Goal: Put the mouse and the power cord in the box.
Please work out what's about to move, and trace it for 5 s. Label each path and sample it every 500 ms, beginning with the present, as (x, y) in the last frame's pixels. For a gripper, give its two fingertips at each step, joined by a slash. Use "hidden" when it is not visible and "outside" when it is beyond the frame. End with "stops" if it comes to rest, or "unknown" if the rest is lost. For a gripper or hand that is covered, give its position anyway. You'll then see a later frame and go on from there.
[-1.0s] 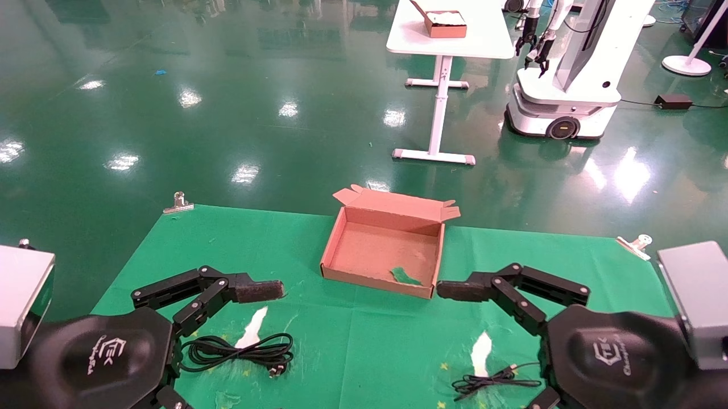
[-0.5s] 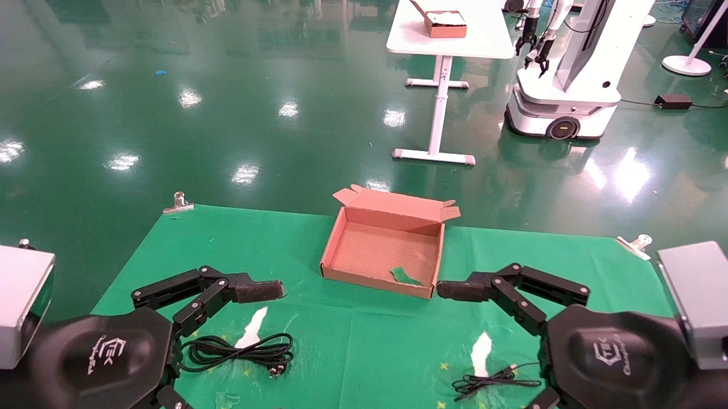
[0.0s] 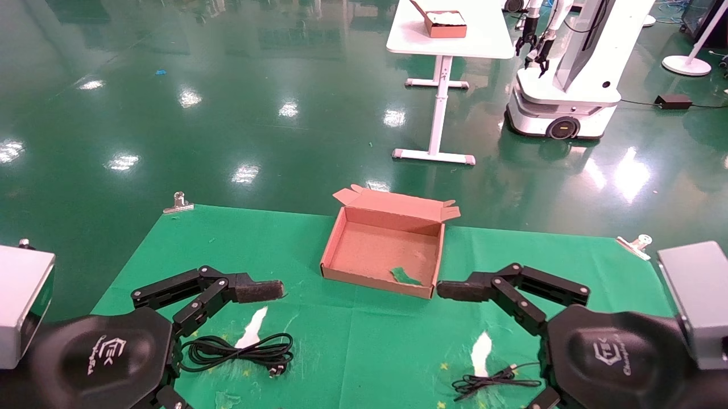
black coiled power cord: (238, 353) (238, 353) (238, 353) (238, 353) (240, 353) (240, 353) (240, 353) (242, 353) (247, 353) (287, 223) (316, 124)
black wired mouse: (565, 390) (565, 390) (565, 390) (565, 390) (565, 390) (565, 390) (565, 390) (565, 390) (565, 390) (490, 286) (423, 214)
robot's left gripper: (275, 406)/(274, 305) outside/(290, 328) (257, 369)/(270, 317) (226, 355)/(241, 312) (227, 365)/(243, 321) (225, 367)/(241, 323) (228, 364)/(241, 325) (233, 357)/(241, 334) (239, 347)/(241, 339) (266, 266)/(265, 262) (296, 137)/(294, 132)
robot's right gripper: (444, 388)/(450, 291) (473, 404)/(475, 320) (525, 397)/(522, 338) (511, 389)/(498, 339) (503, 390)/(488, 342) (507, 393)/(491, 345) (505, 390)/(492, 348) (499, 382)/(491, 357) (494, 364)/(492, 356) (487, 251)/(487, 248) (411, 194)/(411, 191)

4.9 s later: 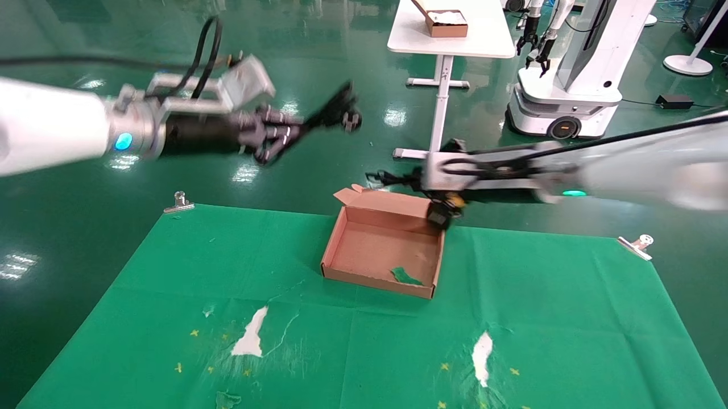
black coiled power cord: (318, 119) (307, 141) (320, 191) (386, 233) (404, 213) (390, 246) (384, 257) stops
black wired mouse: (430, 203) (394, 258) stops
robot's left gripper: (295, 152)/(293, 148) (292, 161)/(290, 157) (312, 201)/(311, 197) (368, 230)/(367, 226) (384, 218)/(382, 214) (394, 232)/(389, 223) (394, 268)/(381, 244) (377, 293)/(356, 252) (333, 329)/(317, 266) (275, 405)/(274, 304) outside/(271, 308)
robot's right gripper: (423, 193)/(423, 189) (390, 229)/(390, 226) (404, 230)/(405, 224) (497, 161)/(503, 140) (524, 167)/(534, 124) (512, 180)/(524, 129) (488, 191)/(506, 139) (468, 217)/(490, 162) (453, 276)/(470, 210) (444, 389)/(450, 291) (444, 402)/(449, 300)

